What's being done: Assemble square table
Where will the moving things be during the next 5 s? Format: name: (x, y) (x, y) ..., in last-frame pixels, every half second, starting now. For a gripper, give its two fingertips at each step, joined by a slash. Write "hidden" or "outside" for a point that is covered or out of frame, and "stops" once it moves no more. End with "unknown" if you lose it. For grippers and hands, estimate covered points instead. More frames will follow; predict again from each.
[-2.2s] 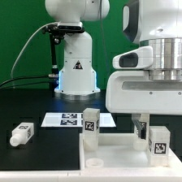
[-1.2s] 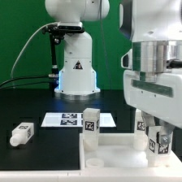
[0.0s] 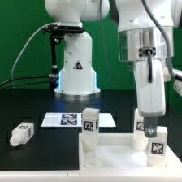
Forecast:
gripper: (152, 126)/(154, 138) (150, 126)/(152, 138) (128, 112)/(136, 119) (118, 115)/(139, 121) (87, 106)/(115, 108) (68, 107)/(96, 108) (46, 110)/(73, 113) (21, 122)/(45, 125) (14, 124)/(38, 127) (11, 132)/(34, 136) (16, 133)/(29, 136)

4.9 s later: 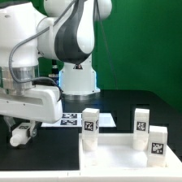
white table leg with tags: (22, 134) (25, 129) (32, 126) (39, 124) (45, 122) (56, 121) (52, 122) (43, 123) (39, 125) (36, 126) (35, 127)
gripper: (15, 133)/(29, 136) (22, 127)/(33, 129) (20, 127)/(32, 128) (24, 123)/(35, 122) (52, 123)/(61, 122) (58, 124)/(65, 121) (48, 124)/(50, 119) (44, 126)/(40, 121) (41, 126)/(34, 121) (43, 127)/(31, 120) (45, 126)/(28, 114)

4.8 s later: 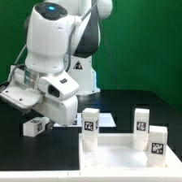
gripper: (46, 129)/(28, 118) (44, 120)/(34, 105) (34, 118)/(34, 104) (23, 114)/(38, 103) (17, 112)/(43, 108) (22, 110)/(48, 112) (27, 110)/(50, 114) (22, 111)/(44, 115) (21, 113)/(44, 118) (25, 117)/(47, 121) (24, 119)/(46, 124)

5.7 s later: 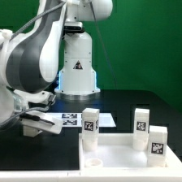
white table leg with tags: (35, 127) (34, 120) (33, 112) (34, 105) (43, 107) (61, 107) (99, 119) (101, 126) (93, 135) (94, 137) (95, 141)
gripper: (29, 122)/(42, 125) (29, 118)/(39, 119) (29, 110)/(39, 111) (27, 102)/(40, 102) (44, 101)/(58, 101) (48, 103)/(62, 103) (89, 114)/(104, 114) (94, 123)/(110, 123) (84, 131)/(100, 131) (87, 132)/(102, 133) (87, 138)/(103, 139)

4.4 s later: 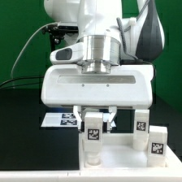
white table leg with tags: (94, 136) (94, 140) (95, 144) (95, 144) (95, 144) (95, 144) (95, 144) stops
gripper: (86, 132)/(102, 132) (87, 136)/(103, 137) (88, 139)/(104, 140) (82, 132)/(116, 131) (82, 133)/(119, 132) (86, 135)/(111, 135) (94, 135)/(106, 137) (100, 136)/(104, 141) (92, 133)/(116, 140) (78, 136)/(113, 138) (79, 136)/(111, 136)

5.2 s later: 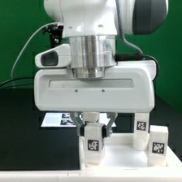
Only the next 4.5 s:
gripper: (86, 136)/(103, 137) (92, 134)/(100, 138) (93, 135)/(97, 140) (83, 134)/(112, 140) (80, 136)/(118, 137) (88, 136)/(104, 138) (93, 136)/(98, 140) (90, 137)/(101, 141) (81, 136)/(114, 140) (81, 137)/(113, 137)

